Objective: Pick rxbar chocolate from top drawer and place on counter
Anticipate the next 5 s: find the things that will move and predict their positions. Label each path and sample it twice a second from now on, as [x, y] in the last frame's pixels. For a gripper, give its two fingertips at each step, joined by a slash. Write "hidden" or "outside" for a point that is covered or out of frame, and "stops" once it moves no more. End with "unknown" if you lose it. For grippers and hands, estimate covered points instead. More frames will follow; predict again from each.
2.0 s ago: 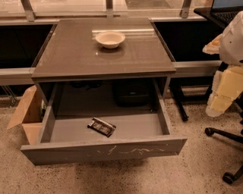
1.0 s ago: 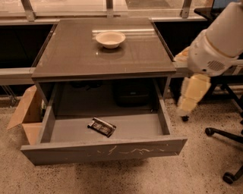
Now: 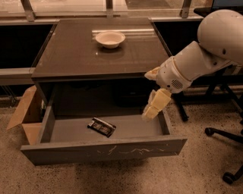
robot gripper with yellow fingers: [145, 119]/[145, 75] [129, 121]/[135, 85] [118, 124]/[126, 90] [108, 127]/[117, 92] [98, 130]/[109, 95] [93, 135]/[103, 100] [91, 140]/[101, 105] [95, 141]/[104, 108] [96, 141]/[105, 110] [93, 139]/[102, 112] [94, 132]/[100, 111]

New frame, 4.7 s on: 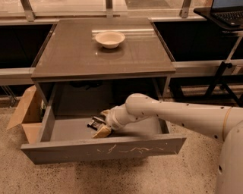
dark chocolate rxbar: [101, 126] [102, 121] [103, 116] [108, 106] [107, 102] [110, 85] [113, 72] [115, 65] [115, 55] [116, 46] [117, 43]
robot gripper with yellow fingers: [92, 138]/[101, 113] [94, 129]/[100, 110] [96, 119]/[98, 106] [102, 111]/[103, 98] [101, 108]/[101, 93] [104, 91]/[104, 75] [107, 78]/[105, 62] [108, 71]/[106, 54] [108, 60]/[107, 45] [109, 49]/[109, 35] [111, 46]/[112, 33]

